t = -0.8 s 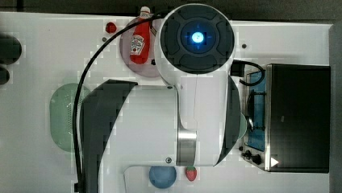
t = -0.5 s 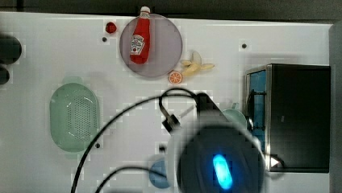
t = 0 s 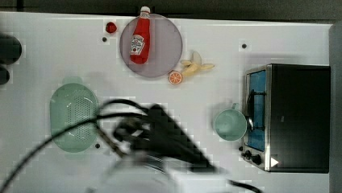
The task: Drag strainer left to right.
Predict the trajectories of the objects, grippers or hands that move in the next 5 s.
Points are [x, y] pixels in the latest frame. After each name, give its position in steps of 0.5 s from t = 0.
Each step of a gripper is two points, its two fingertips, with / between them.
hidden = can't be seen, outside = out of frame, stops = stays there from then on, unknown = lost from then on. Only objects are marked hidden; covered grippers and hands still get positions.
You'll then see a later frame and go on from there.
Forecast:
green oval strainer: [75, 117] [75, 117] [75, 117] [75, 117] [75, 117] [78, 117] [95, 116] [113, 114] [138, 113] [159, 114] [178, 115]
gripper: [169, 160]/[138, 125] [81, 147]/[61, 123] [60, 154]/[51, 128] [70, 134]/[68, 111] [90, 131]/[91, 109] [94, 134]/[95, 112] [109, 135]/[111, 113] [130, 126]/[132, 105] [155, 123]/[158, 102] [174, 124]/[175, 102] [191, 124]/[192, 103]

